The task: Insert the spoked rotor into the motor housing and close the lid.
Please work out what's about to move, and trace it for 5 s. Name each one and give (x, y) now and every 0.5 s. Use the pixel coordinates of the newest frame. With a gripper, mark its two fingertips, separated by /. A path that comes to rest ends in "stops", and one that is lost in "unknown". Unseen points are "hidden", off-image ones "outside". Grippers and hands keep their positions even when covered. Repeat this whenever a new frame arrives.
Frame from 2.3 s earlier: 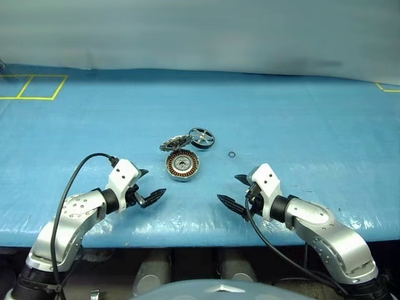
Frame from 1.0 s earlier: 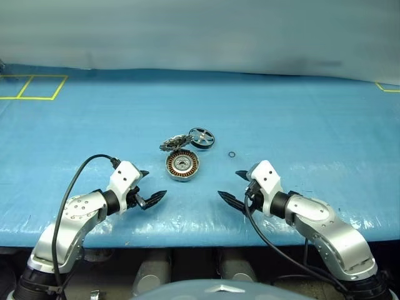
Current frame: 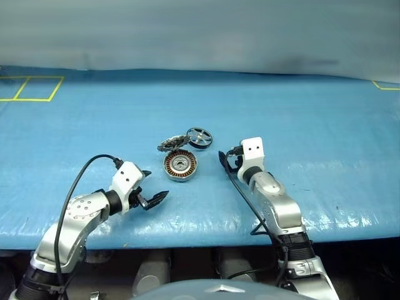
right gripper: (219, 151)/(241, 149) (223, 152)/(236, 151) (227, 155)/(230, 155) (204, 161)/(208, 159) (176, 161)/(180, 158) (173, 163)/(177, 159) (173, 163)/(177, 160) (169, 164)/(181, 158) (171, 159)/(179, 153) (172, 161)/(178, 155) (172, 164)/(176, 160)

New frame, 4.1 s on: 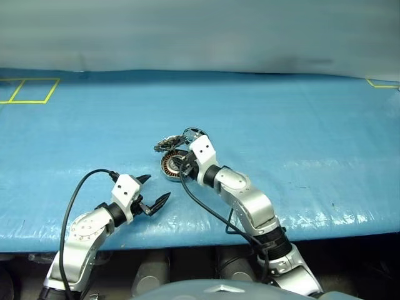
left gripper: (151, 176)/(171, 193) (151, 175)/(171, 192) (150, 175)/(171, 191) (150, 174)/(171, 190) (150, 174)/(171, 190) (150, 174)/(171, 190) (151, 175)/(172, 190) (152, 175)/(172, 190) (151, 178)/(172, 192) (149, 181)/(170, 195) (147, 183)/(168, 197)
right gripper: (172, 158)/(179, 152) (172, 161)/(177, 156) (172, 165)/(176, 161) (171, 167)/(174, 164) (171, 167)/(174, 164) (172, 167)/(175, 164) (191, 156)/(193, 154) (200, 144)/(203, 138) (198, 138)/(202, 131) (192, 139)/(197, 131) (190, 141)/(193, 133)

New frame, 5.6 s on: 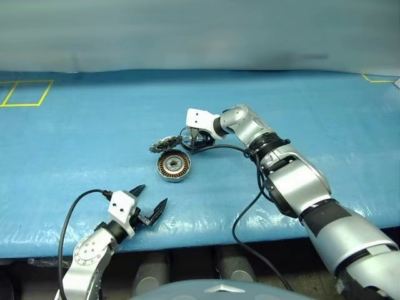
spoked rotor: (193, 139) (194, 139) (199, 139) (219, 141) (215, 144) (192, 155) (177, 163) (175, 162) (176, 160) stops
left gripper: (146, 185)/(168, 198) (146, 185)/(168, 198) (146, 182)/(168, 196) (149, 178)/(171, 192) (151, 178)/(172, 193) (149, 177)/(169, 191) stops
right gripper: (189, 141)/(191, 136) (191, 141)/(193, 136) (196, 141)/(198, 136) (217, 144)/(219, 139) (214, 150)/(216, 146) (191, 163)/(193, 158) (177, 171)/(179, 167) (175, 170)/(177, 165) (176, 167)/(178, 163) (178, 166)/(180, 162) (179, 165)/(181, 161)

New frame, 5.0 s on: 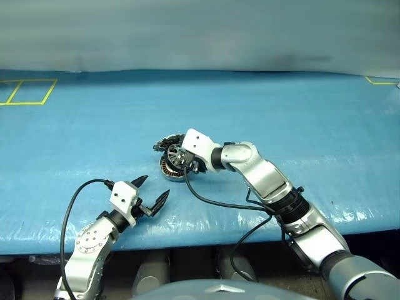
spoked rotor: (179, 158) (175, 163) (171, 167) (174, 169) (177, 169) (179, 167) (179, 167) (179, 167) (179, 167) (179, 167) hidden
round silver motor lid: (170, 142) (166, 145) (162, 148) (169, 146) (173, 148) (174, 146) (174, 147) (176, 149) (179, 152) (180, 163) (180, 166)
left gripper: (148, 176)/(170, 189) (148, 176)/(170, 190) (149, 176)/(171, 190) (149, 176)/(171, 190) (147, 172)/(169, 186) (146, 100)/(168, 119) (160, 96)/(166, 100) (183, 123)/(185, 125) (191, 141)/(192, 144) (189, 156)/(189, 159) (185, 160)/(186, 163)
right gripper: (179, 165)/(181, 161) (176, 171)/(178, 166) (172, 177)/(174, 171) (171, 169)/(175, 166) (192, 164)/(194, 162) (212, 172)/(215, 170) (204, 178)/(206, 176) (205, 180)/(207, 178) (208, 186)/(210, 184) (208, 183)/(210, 181) (208, 173)/(212, 170)

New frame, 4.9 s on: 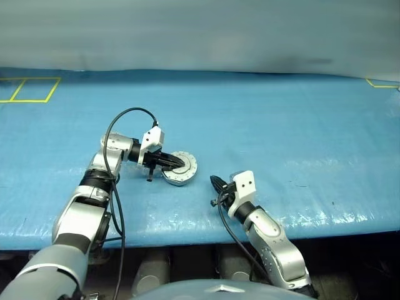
left gripper: (184, 163)/(184, 166) (190, 149)/(191, 152) (167, 156)/(169, 158) (162, 166)/(164, 168) (159, 170)/(161, 172) (157, 171)/(159, 172) (157, 170)/(159, 171) (158, 169)/(160, 170) (159, 168)/(161, 169) (150, 160)/(152, 162) (158, 155)/(160, 156)
right gripper: (210, 178)/(212, 175) (201, 155)/(212, 149) (181, 166)/(198, 146) (175, 170)/(191, 150) (171, 171)/(184, 152) (169, 168)/(182, 151) stops

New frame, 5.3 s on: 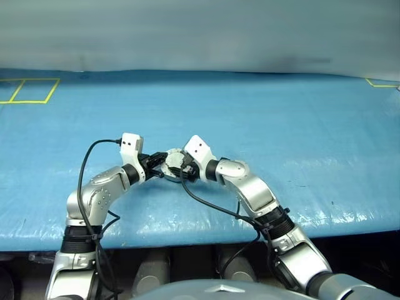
motor housing with copper coils: (177, 166) (180, 167) (180, 168) (180, 168) (179, 168) (178, 168) (178, 169) (177, 171) (183, 162) (189, 142) (183, 137)
round silver motor lid: (177, 163) (180, 164) (180, 165) (180, 165) (179, 164) (178, 164) (177, 165) (176, 167) (182, 158) (189, 139) (182, 135)
left gripper: (166, 152)/(168, 154) (169, 152)/(171, 154) (171, 153)/(173, 155) (171, 153)/(172, 155) (170, 154)/(171, 156) (169, 154)/(170, 156) (168, 152)/(169, 154) (167, 147)/(167, 150) (163, 147)/(162, 150) (157, 151)/(158, 159) (158, 149)/(159, 164)
right gripper: (168, 167)/(182, 152) (173, 170)/(188, 153) (184, 174)/(196, 166) (191, 174)/(196, 180) (190, 170)/(195, 178) (189, 166)/(193, 176) (187, 167)/(192, 177) (185, 171)/(189, 181) (190, 163)/(194, 173) (196, 145)/(199, 155) (191, 142)/(194, 152)

